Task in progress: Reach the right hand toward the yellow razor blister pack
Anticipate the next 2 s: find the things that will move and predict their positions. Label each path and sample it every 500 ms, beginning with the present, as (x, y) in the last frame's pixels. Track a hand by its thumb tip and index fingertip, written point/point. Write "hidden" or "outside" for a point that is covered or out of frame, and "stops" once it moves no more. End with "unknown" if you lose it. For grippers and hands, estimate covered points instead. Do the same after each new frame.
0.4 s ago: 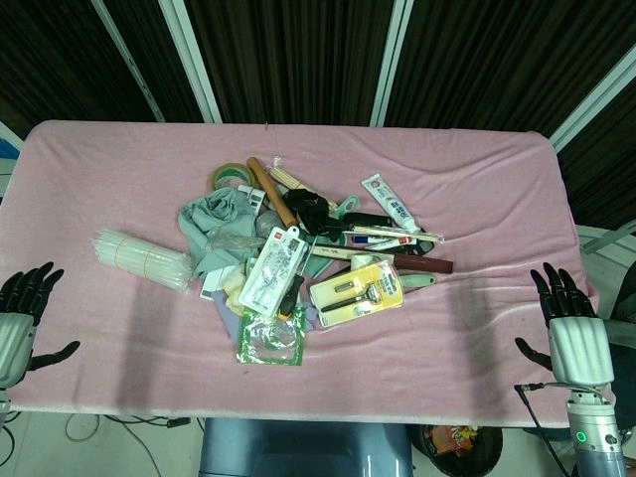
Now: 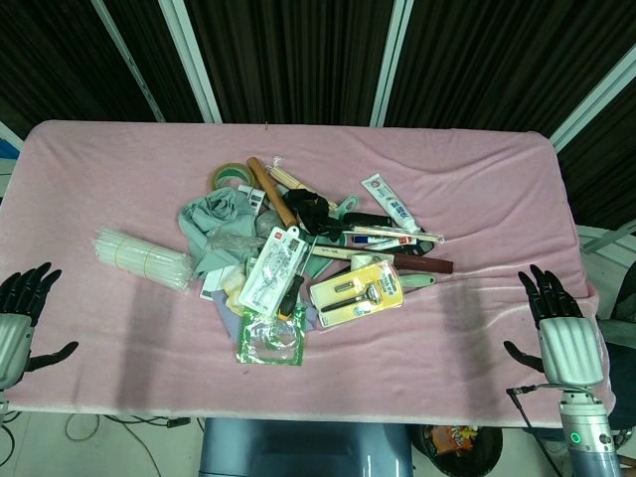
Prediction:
right robot hand: (505, 342)/(520, 272) (461, 332)/(476, 271) (418, 315)/(429, 268) (392, 307)/(399, 272) (384, 297)/(394, 273)

